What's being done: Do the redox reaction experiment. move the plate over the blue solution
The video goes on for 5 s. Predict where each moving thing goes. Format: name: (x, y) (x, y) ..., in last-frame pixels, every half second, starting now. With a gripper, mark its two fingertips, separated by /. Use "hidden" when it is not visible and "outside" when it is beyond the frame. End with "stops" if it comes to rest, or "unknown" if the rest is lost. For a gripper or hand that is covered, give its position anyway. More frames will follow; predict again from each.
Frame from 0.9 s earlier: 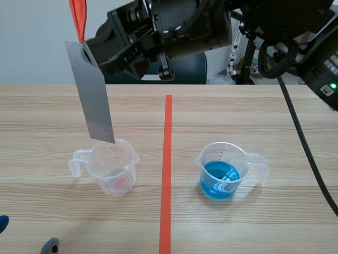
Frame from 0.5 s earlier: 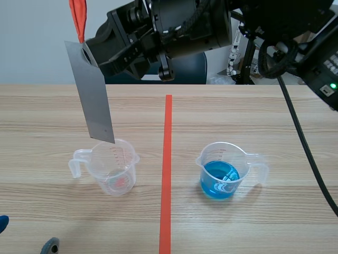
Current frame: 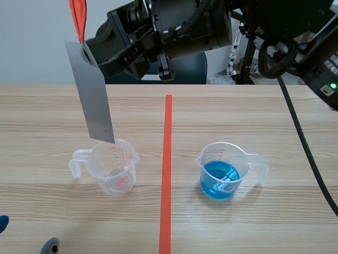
metal plate with red loop: (92, 89) (114, 83) (138, 76) (173, 91) (195, 97) (224, 97) (245, 100) (255, 101) (257, 96) (251, 100) (249, 102)
robot's left gripper: (0, 222)/(44, 240) (0, 222)/(44, 240) outside outside outside (16, 72)/(16, 72) (53, 100)/(53, 100) (122, 115)/(122, 115) (144, 112)/(144, 112) (166, 112)/(166, 112) (178, 116)/(178, 116)
robot's right gripper: (90, 51)/(90, 51) (105, 35)/(105, 34) (144, 38)/(145, 37) (183, 50)/(183, 50) (211, 63)/(211, 63) (245, 71)/(245, 71) (264, 70)/(264, 70) (276, 67)/(277, 67) (269, 60)/(270, 60) (267, 73)/(267, 72) (266, 72)/(266, 72)

